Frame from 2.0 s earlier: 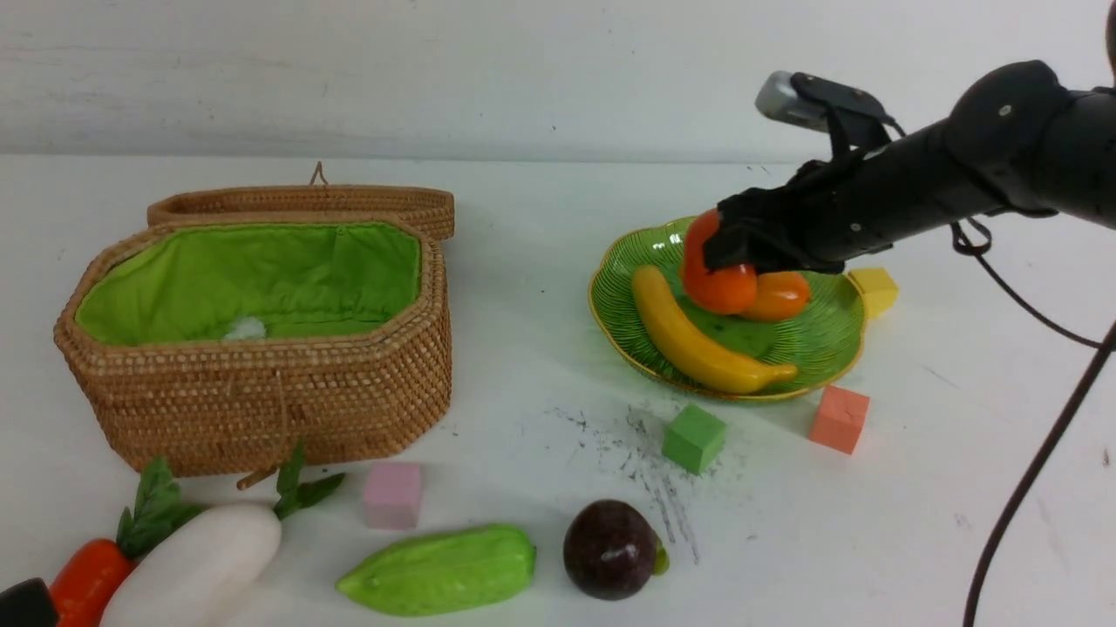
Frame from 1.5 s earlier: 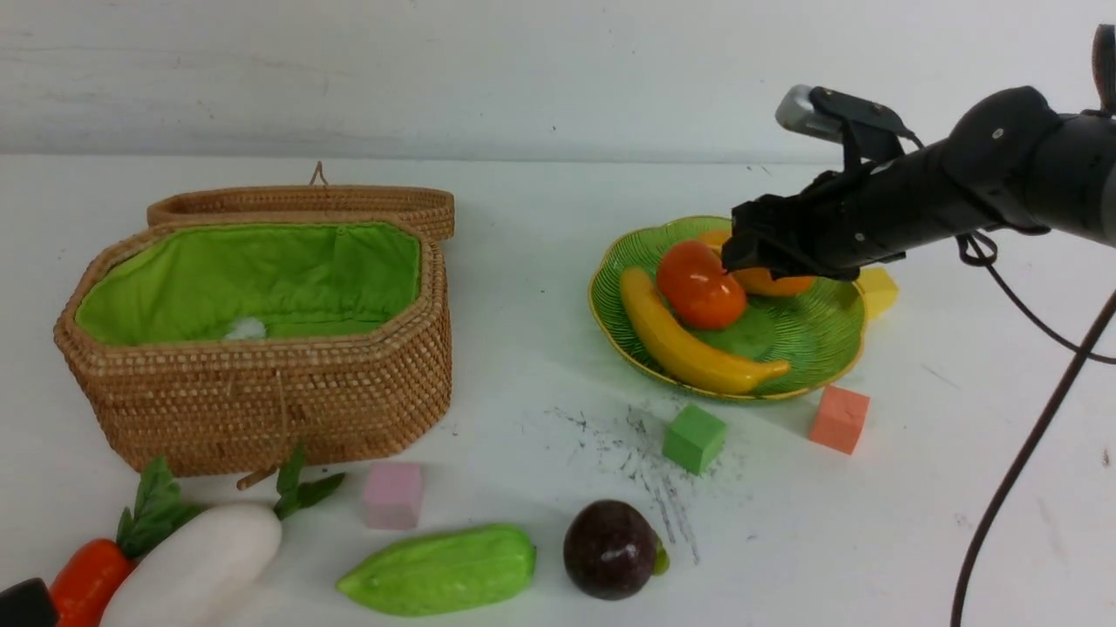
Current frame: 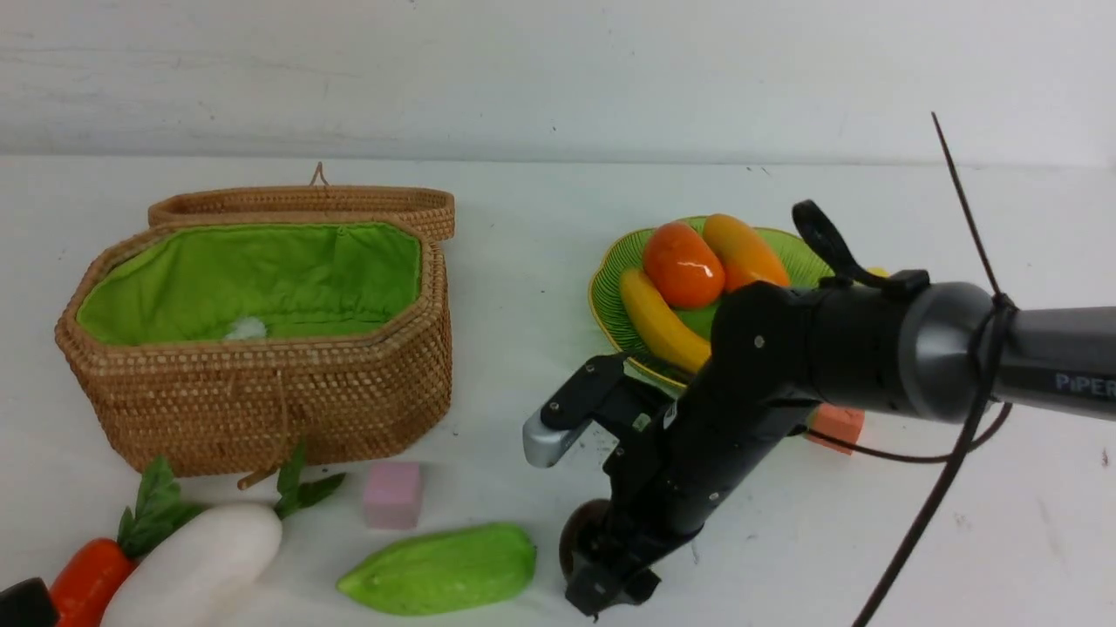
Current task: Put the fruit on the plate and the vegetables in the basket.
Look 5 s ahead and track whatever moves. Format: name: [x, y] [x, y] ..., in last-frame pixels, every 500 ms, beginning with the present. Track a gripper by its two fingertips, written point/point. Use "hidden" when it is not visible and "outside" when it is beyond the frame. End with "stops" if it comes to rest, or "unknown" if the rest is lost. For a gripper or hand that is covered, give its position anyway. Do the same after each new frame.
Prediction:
dark purple mangosteen: [605, 545] [621, 413] [721, 280] [773, 325] [801, 325] [808, 321] stops
robot's right gripper: [587, 609]/[625, 546] [590, 538]/[627, 477] [727, 260]/[792, 260] [745, 326]/[816, 343] [762, 284]/[824, 298] [853, 311]/[869, 310] [965, 540]/[965, 540] outside outside outside outside

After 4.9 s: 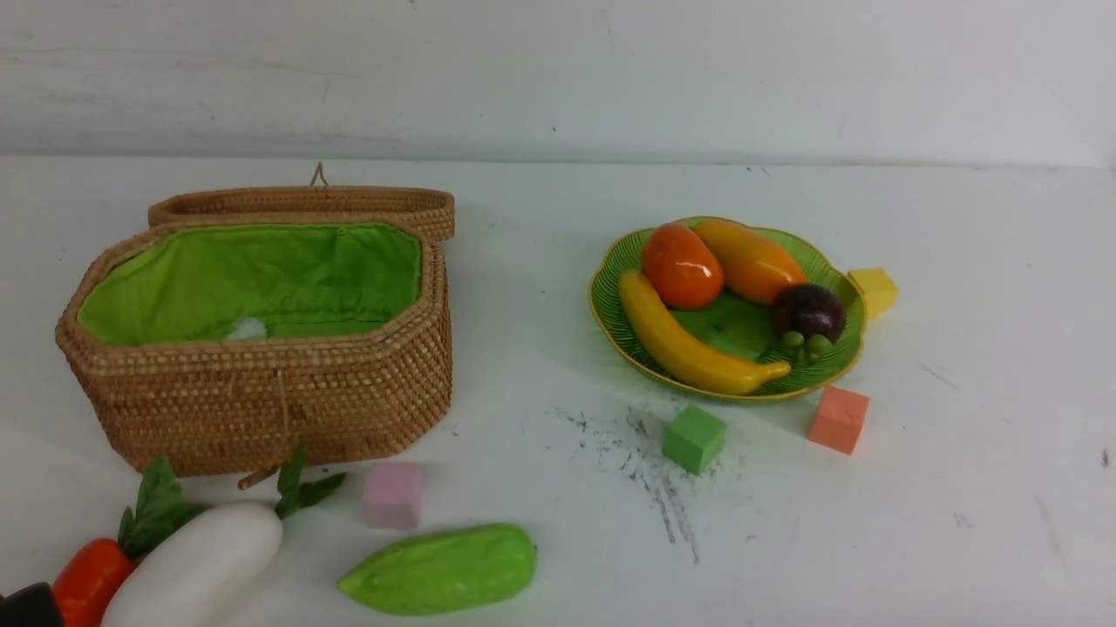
white radish: [199, 564] [199, 564] [199, 564] [199, 564] [199, 564] [199, 564] [199, 564] [199, 564] [199, 564] [223, 568] [226, 349]
robot's left gripper: [0, 614]/[45, 609] [0, 614]/[45, 609] [0, 614]/[45, 609] [0, 614]/[45, 609] outside/[42, 609] outside outside [143, 426]/[185, 427] [165, 512]/[253, 525] [207, 593]/[281, 594] [240, 477]/[296, 505]

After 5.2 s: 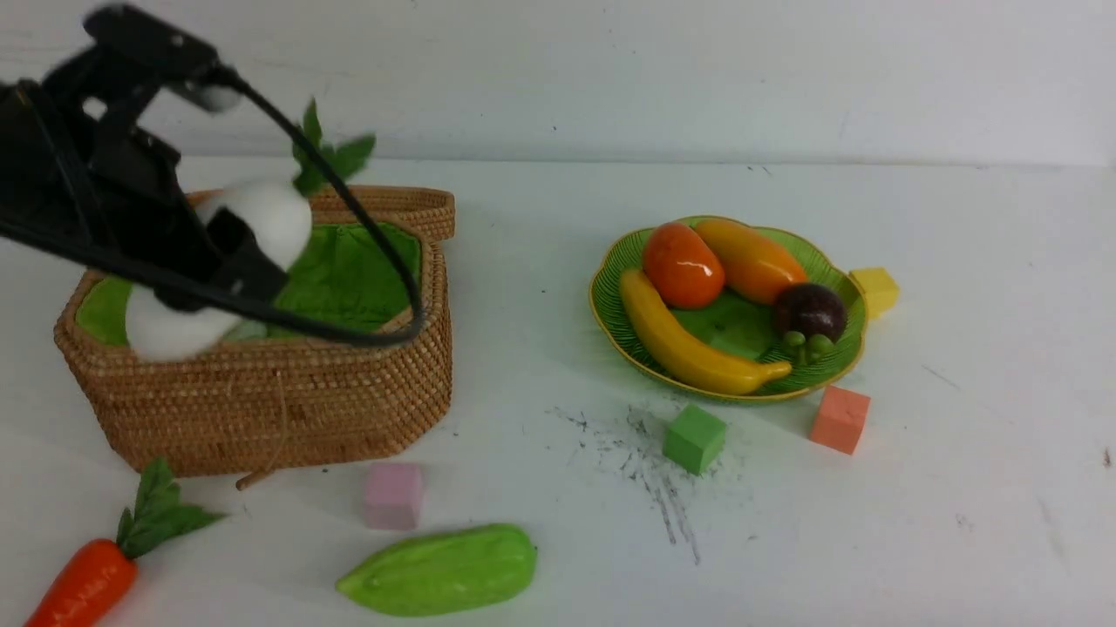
white radish: [227, 261] [244, 235] [261, 279] [279, 341] stops
orange carrot: [101, 570] [101, 570] [101, 570] [101, 570] [121, 562] [172, 542] [223, 522] [194, 339] [181, 209] [234, 283] [279, 300]
robot's left gripper: [215, 245]/[277, 284] [232, 202]/[293, 239] [234, 231]/[309, 263] [68, 352]/[170, 371] [9, 551]/[95, 586] [48, 611]/[113, 607] [202, 569]/[252, 575] [98, 77]/[154, 56] [148, 183]/[215, 170] [305, 156]/[360, 128] [320, 507]/[349, 530]

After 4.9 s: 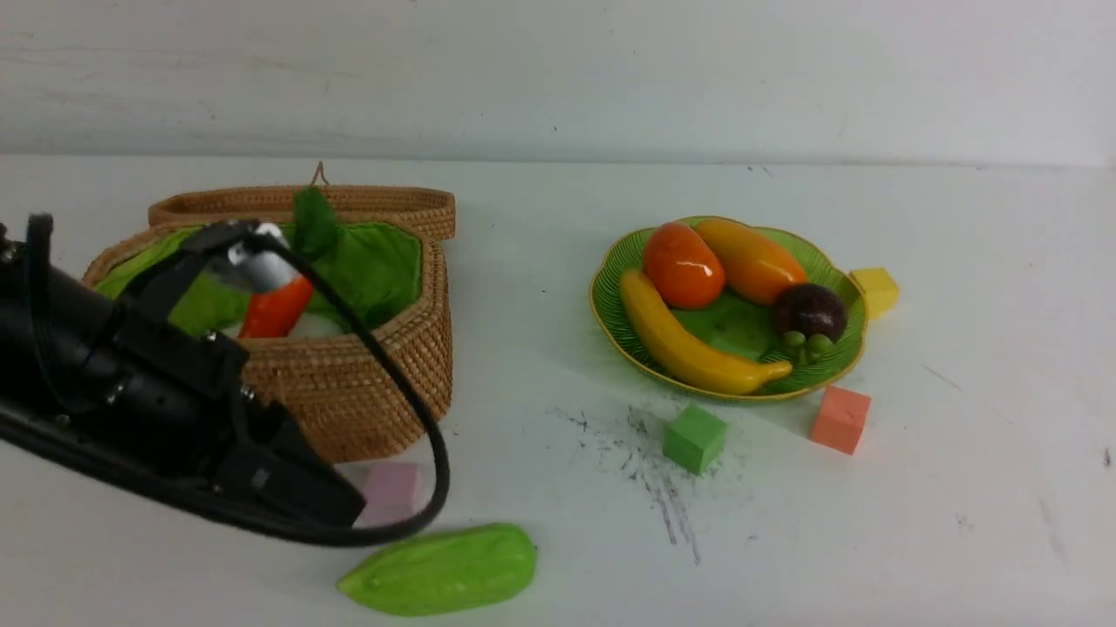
orange carrot: [279, 300] hidden hidden [331, 343] hidden [331, 343] stops
green gourd: [441, 570] [441, 570] [443, 573] [425, 519] [332, 327] [261, 230] [284, 310] stops
robot's left gripper: [343, 486]/[368, 502] [455, 475]/[483, 518] [464, 525]/[518, 579] [456, 586]/[505, 625] [312, 217]/[361, 268] [263, 192]/[318, 227] [177, 253]/[258, 288] [143, 369]/[143, 369] outside outside outside

